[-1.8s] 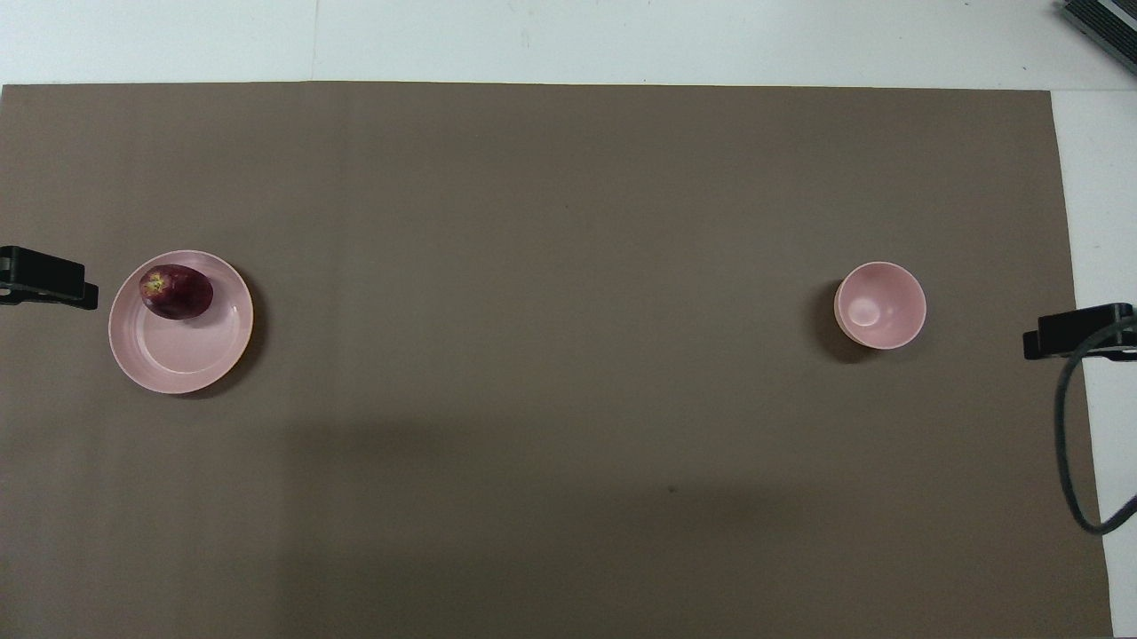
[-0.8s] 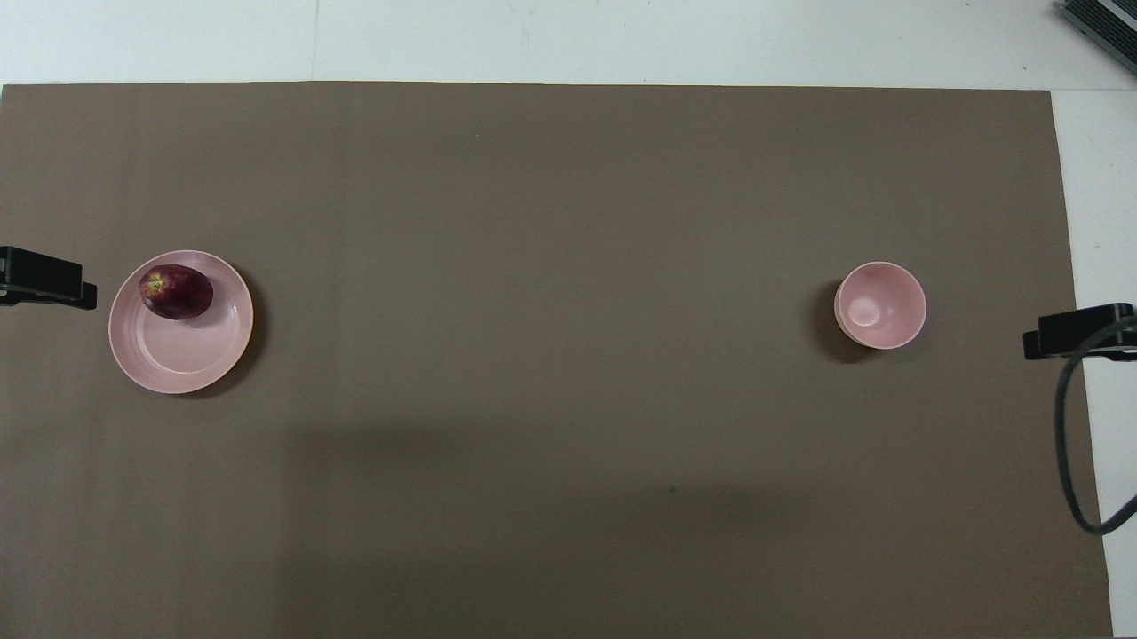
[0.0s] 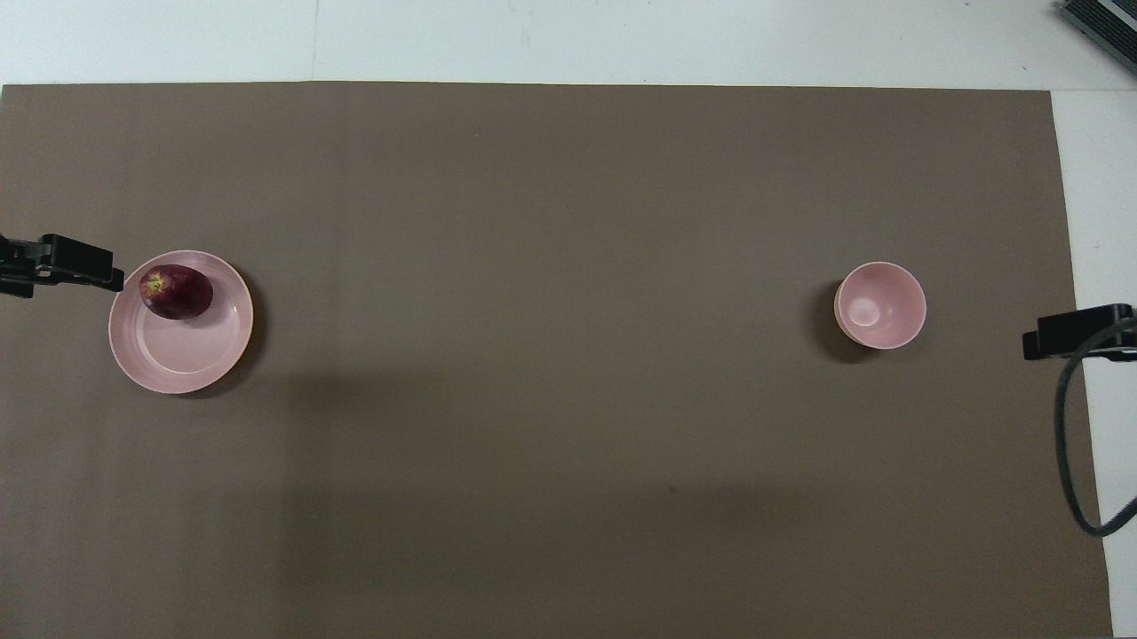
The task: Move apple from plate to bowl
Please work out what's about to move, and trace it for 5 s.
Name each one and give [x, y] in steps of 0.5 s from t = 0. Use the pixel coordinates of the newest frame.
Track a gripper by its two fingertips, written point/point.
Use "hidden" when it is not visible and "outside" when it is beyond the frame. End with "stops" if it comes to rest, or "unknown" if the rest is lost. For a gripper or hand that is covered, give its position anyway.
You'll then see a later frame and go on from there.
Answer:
dark red apple: [176, 291] [176, 291] [176, 291] [175, 292] [174, 297] [169, 310] [206, 336] [349, 325] [499, 288] [628, 268] [711, 279]
robot's left gripper: [113, 280]/[27, 286] [152, 287]/[79, 293] [194, 294]/[129, 297] [208, 284]/[147, 286] [204, 290]/[154, 291] [204, 313]/[152, 313] [282, 332]/[230, 354] [402, 302]/[363, 351] [521, 242]/[498, 310] [671, 226]/[661, 303] [757, 252]/[751, 334]
robot's right gripper: outside/[1033, 347] [1120, 347]/[1016, 341] [1120, 343]/[1017, 337] [1121, 343]/[1017, 336] [1121, 343]/[1018, 336] [1123, 344]/[1020, 336] [1073, 339]/[981, 319] [1031, 335]/[948, 309] [936, 314]/[896, 256] [828, 279]/[805, 219] [773, 277]/[746, 225]

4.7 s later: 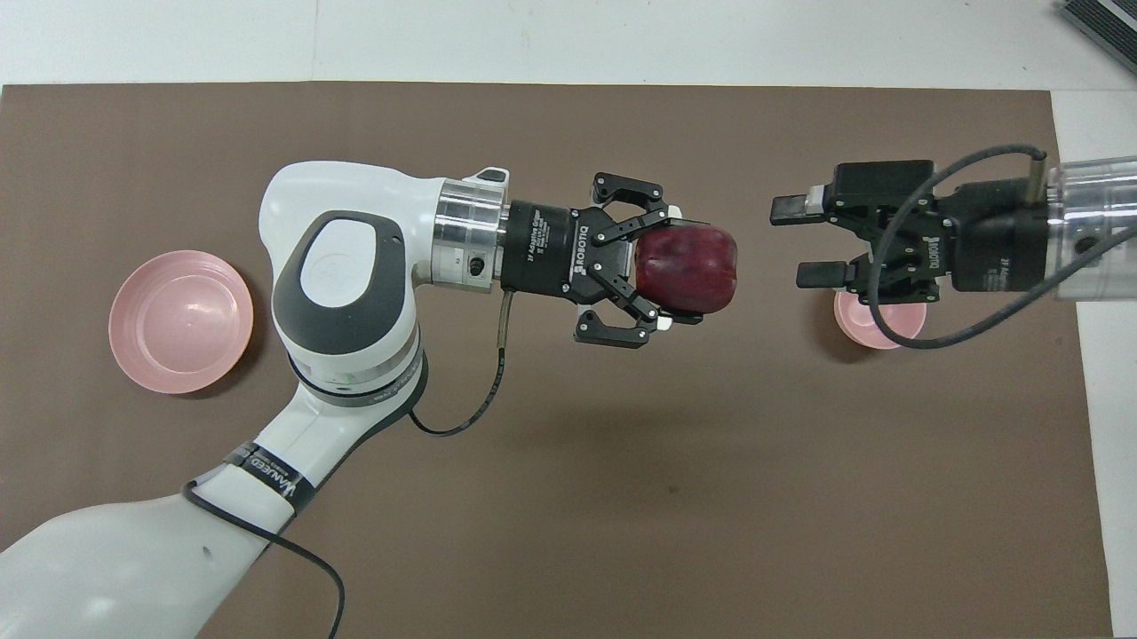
dark red apple: [686, 268] [734, 289] [744, 293] [748, 296] [750, 297] [748, 298] [749, 299] [842, 331] [909, 335] [913, 302] hidden
robot's left gripper: [731, 243]/[724, 322] [758, 252]/[753, 334] [769, 258]/[764, 340] [769, 257]/[765, 339] [769, 257]/[765, 339] [761, 240]/[756, 342] [697, 215]/[693, 310] [626, 222]/[611, 307] [570, 215]/[552, 293] [513, 217]/[491, 290] [433, 273]/[377, 316]
robot's right gripper: [776, 274]/[750, 216] [770, 279]/[743, 227] [762, 301]/[734, 252] [751, 301]/[727, 261] [751, 301]/[727, 261] [749, 302]/[725, 263] [760, 305]/[735, 269] [841, 340]/[798, 325] [944, 330]/[886, 325] [948, 292]/[889, 297] [936, 280]/[878, 286]

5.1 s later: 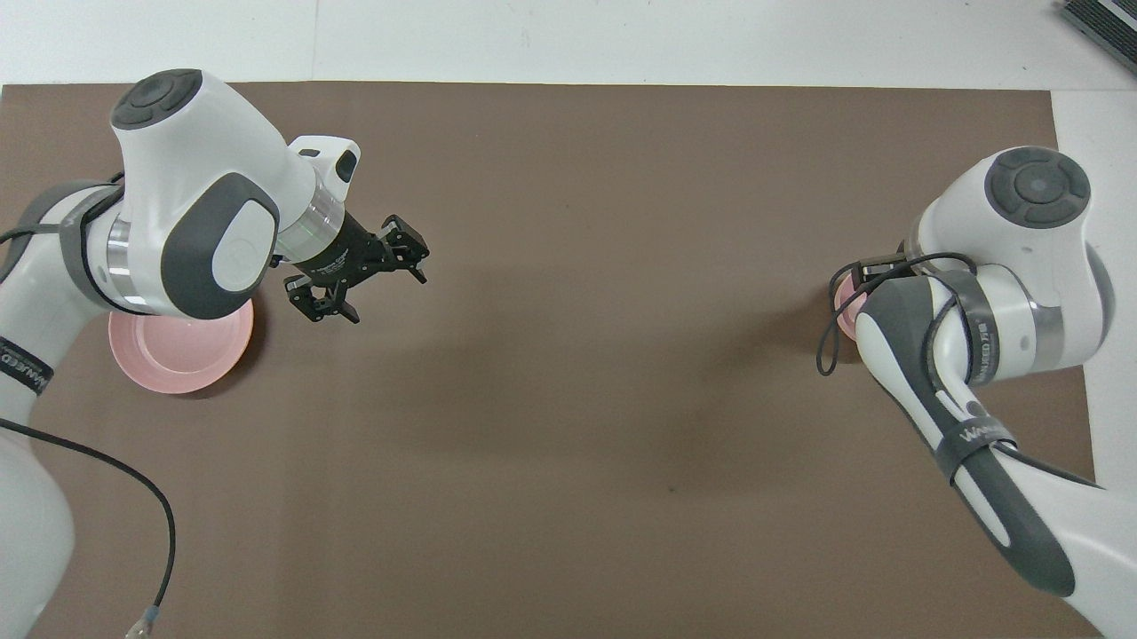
robot's left gripper: [417, 277]/[356, 314] [356, 270]/[283, 282] [264, 243]/[186, 245] [155, 263]/[63, 261] [104, 269]/outside [100, 269]/outside [85, 305]/outside [80, 308]/outside [99, 307]/outside stops
robot's right gripper: [928, 281]/[870, 287] [913, 283]/[858, 289] [910, 285]/[856, 290] [910, 287]/[856, 292] [908, 288]/[854, 293] [908, 289]/[854, 293] [917, 286]/[849, 291] [936, 278]/[864, 282] [990, 273]/[907, 270] [1096, 313]/[994, 307] [1114, 341]/[1012, 339]

